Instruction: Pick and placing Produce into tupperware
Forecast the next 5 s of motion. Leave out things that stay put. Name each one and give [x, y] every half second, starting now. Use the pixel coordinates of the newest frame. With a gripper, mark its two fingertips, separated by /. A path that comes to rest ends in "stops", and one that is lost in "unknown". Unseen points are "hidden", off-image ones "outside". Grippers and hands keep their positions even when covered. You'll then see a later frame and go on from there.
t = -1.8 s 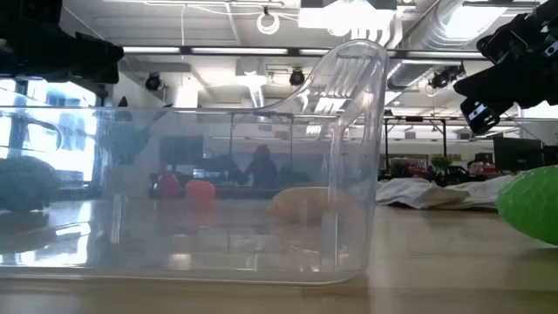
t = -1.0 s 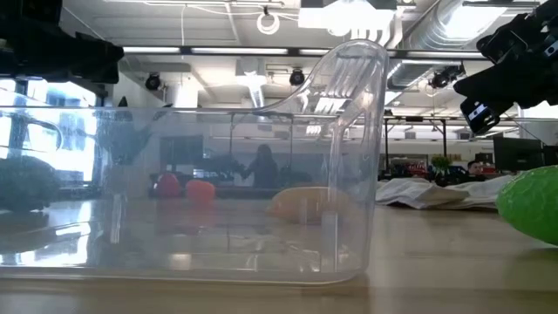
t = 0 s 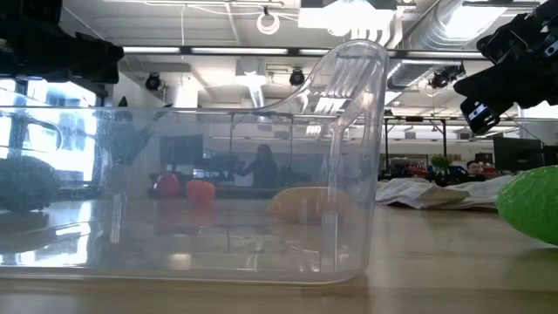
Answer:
robot's left gripper: [126, 38]/[111, 34] [126, 38]/[111, 34] [126, 38]/[111, 34] [126, 38]/[111, 34] [126, 38]/[111, 34] [126, 38]/[111, 34] [141, 44]/[133, 47] outside outside outside outside
robot's right gripper: [456, 90]/[456, 90] [456, 90]/[456, 90] [456, 90]/[456, 90] [456, 90]/[456, 90] [436, 59]/[436, 60] outside outside outside outside outside outside

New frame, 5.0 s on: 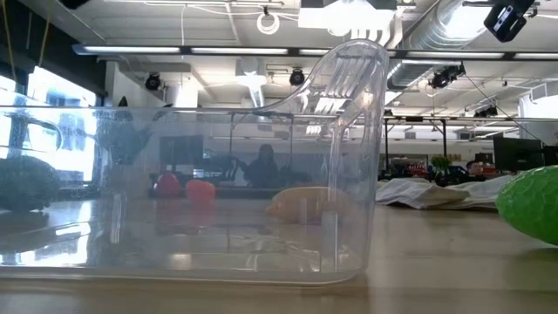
clear plastic bin: [161, 188] [161, 188] [193, 187] [225, 185] [267, 183] [308, 184] [316, 184] stops
robot's left gripper: outside outside outside [73, 136]/[26, 124] [137, 144]/[109, 136] [146, 110]/[115, 97] [140, 60]/[114, 51] outside outside [209, 24]/[205, 21] [176, 79]/[170, 72]
robot's right gripper: outside outside outside/[474, 2] [474, 1]/[472, 3] [472, 2]/[471, 4] [472, 2]/[471, 4] [472, 2]/[471, 5] outside outside stops

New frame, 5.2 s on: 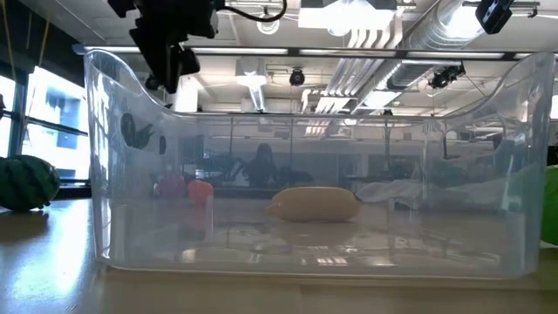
robot's left gripper: [174, 77]/[168, 69] outside outside [119, 1]/outside [94, 57]/[77, 52] [82, 61]/[67, 56] [50, 100]/[19, 88] [50, 134]/[12, 125] [57, 151]/[11, 146] [62, 155]/[9, 150] [55, 167]/outside
robot's right gripper: outside [481, 1]/[479, 3] [496, 15]/[493, 16] stops

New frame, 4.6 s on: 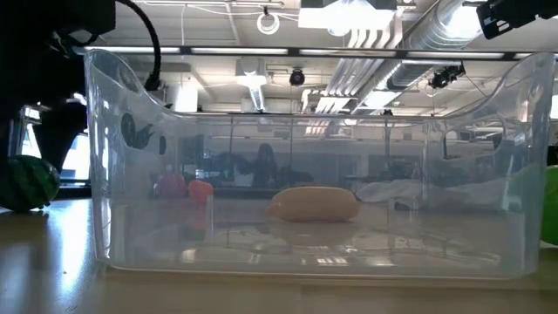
clear plastic bin: [316, 184] [316, 184] [316, 184] [316, 184] [316, 184] [316, 184] [316, 184] [316, 184] [316, 184] [309, 184] [289, 184]
striped green toy watermelon: [24, 183] [24, 183] [24, 183] [24, 183] [27, 183] [36, 175] [66, 133] hidden hidden [256, 52] [234, 158]
robot's left gripper: [56, 162]/[2, 157] [58, 169]/[1, 167] [56, 175]/outside [45, 175]/outside [49, 175]/[0, 174] [60, 168]/[12, 165] [134, 78]/[89, 52] outside outside [291, 48]/[222, 17] [278, 158]/[205, 154]

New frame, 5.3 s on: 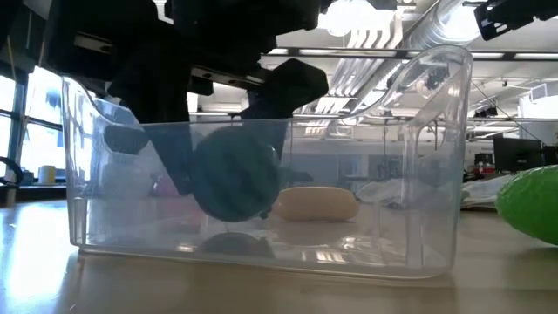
clear plastic bin: [271, 183] [271, 183] [270, 183] [269, 183] [269, 183] [269, 183] [260, 184] [236, 185] [231, 186] stops
striped green toy watermelon: [234, 174] [230, 177] [230, 179] [222, 181] [211, 181] [191, 180] [161, 179] [127, 178] [129, 178] [143, 179] [160, 179]
robot's left gripper: [273, 166]/[202, 166] [268, 168]/[196, 167] [268, 168]/[197, 169] [262, 171]/[182, 169] [260, 142]/[189, 132] [229, 143]/[156, 130] [201, 140]/[122, 123] [183, 135]/[102, 105] [183, 124]/[103, 95] [235, 5]/outside [257, 6]/outside

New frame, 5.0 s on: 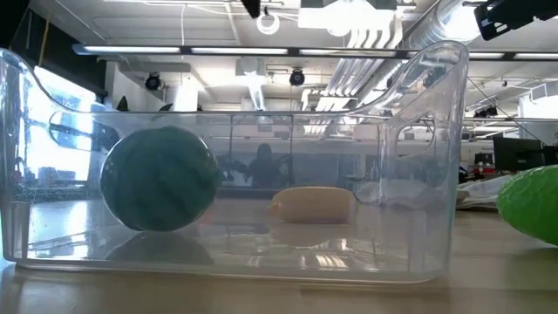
striped green toy watermelon: [160, 179] [164, 179] [155, 179] [152, 178] [149, 178] [155, 178] [159, 179] [152, 178] [144, 178] [147, 178] [157, 179]
robot's left gripper: [257, 6]/outside [230, 75]/[214, 67] [215, 124]/[200, 117] [209, 153]/[193, 148] [209, 164]/[192, 162] [211, 178]/[194, 176] [211, 185]/[195, 183] [211, 188]/[195, 186] stops

